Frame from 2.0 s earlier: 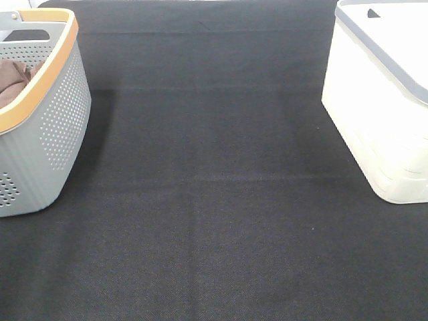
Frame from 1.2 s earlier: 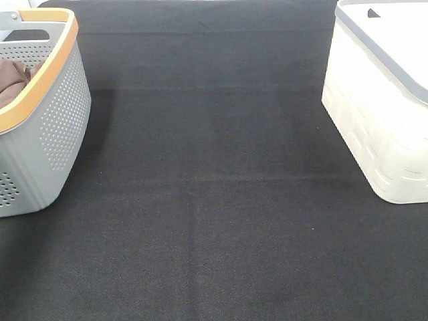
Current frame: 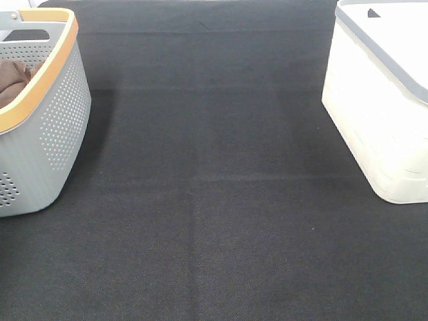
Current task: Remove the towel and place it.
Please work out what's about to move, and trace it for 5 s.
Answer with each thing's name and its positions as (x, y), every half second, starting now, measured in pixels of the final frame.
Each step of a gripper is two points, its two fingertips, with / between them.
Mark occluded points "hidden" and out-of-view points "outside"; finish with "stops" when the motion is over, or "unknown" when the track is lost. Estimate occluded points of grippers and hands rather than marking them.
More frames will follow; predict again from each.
brown towel: (12, 82) (12, 82) (12, 82) (12, 82) (12, 81) (11, 67) (25, 51) (128, 39) (247, 82) (258, 94) (235, 92)

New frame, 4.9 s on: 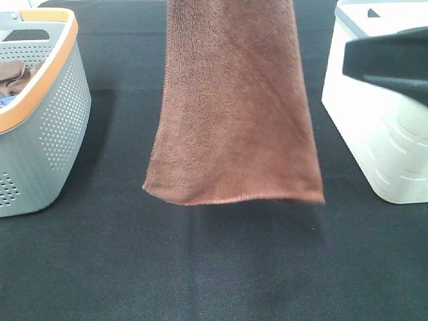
brown towel: (234, 90) (239, 103) (252, 113) (256, 120) (242, 120) (252, 105) (231, 100) (210, 89) (194, 75) (175, 58) (186, 83)
right gripper: (344, 63)/(346, 52) (339, 33)/(341, 23) (325, 60)/(327, 39) (303, 87)/(310, 48) (267, 108)/(289, 40) (271, 113)/(285, 75) (266, 104)/(271, 93) (275, 84)/(278, 79) (283, 72)/(285, 67) (282, 75)/(284, 69) (284, 70)/(285, 65)

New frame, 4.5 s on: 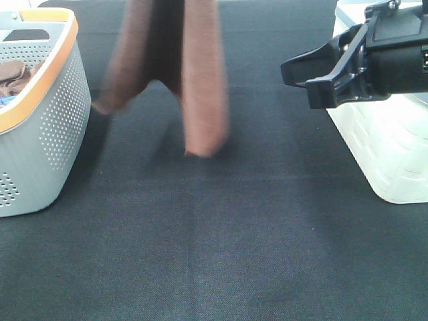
brown towel: (174, 57) (186, 84) (210, 98) (236, 103) (231, 100) (233, 104) (233, 116) (237, 115) (242, 110) (244, 110) (246, 108)
right gripper: (282, 75)/(284, 70) (284, 70)/(285, 65) (274, 80)/(288, 64) (259, 96)/(291, 67) (255, 108)/(281, 83) (253, 122)/(280, 93) (258, 176)/(273, 144) (259, 196)/(271, 165) (251, 181)/(266, 153) (237, 156)/(257, 133) (224, 164)/(248, 139)

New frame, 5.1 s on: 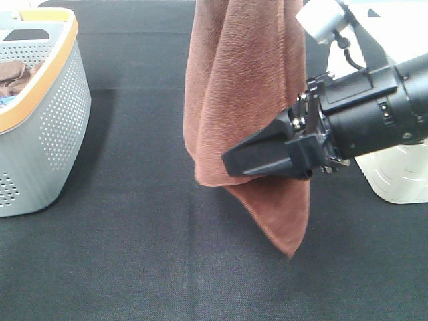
brown towel: (247, 107) (217, 104) (179, 80) (196, 92) (217, 99) (235, 95) (228, 91) (227, 92) stops
right gripper: (224, 164)/(249, 139) (248, 146)/(268, 127) (265, 132)/(286, 106) (265, 168)/(287, 141) (256, 183)/(281, 155) (237, 150)/(267, 122) (246, 139)/(269, 118) (251, 141)/(272, 121) (255, 135)/(274, 117) (256, 132)/(273, 115) (253, 131)/(266, 117)

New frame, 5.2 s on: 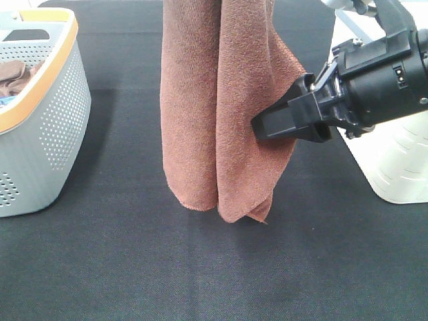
brown towel: (226, 94) (212, 90) (202, 85) (194, 70) (215, 44) (221, 70) (221, 96) (228, 125) (232, 154) (232, 174) (232, 174)
left gripper: outside outside outside outside outside (142, 49)/(145, 51) (142, 73)/(146, 75) (145, 122)/(149, 124) (146, 167)/(156, 172) (137, 184)/(158, 194) (110, 153)/(122, 160)
right gripper: (253, 129)/(263, 118) (264, 122)/(267, 117) (278, 57)/(281, 53) (288, 11)/(290, 7) outside (278, 45)/(282, 45) (288, 82)/(293, 82) (298, 137)/(304, 137) (299, 183)/(314, 182) (297, 203)/(328, 198) (329, 175)/(354, 170)

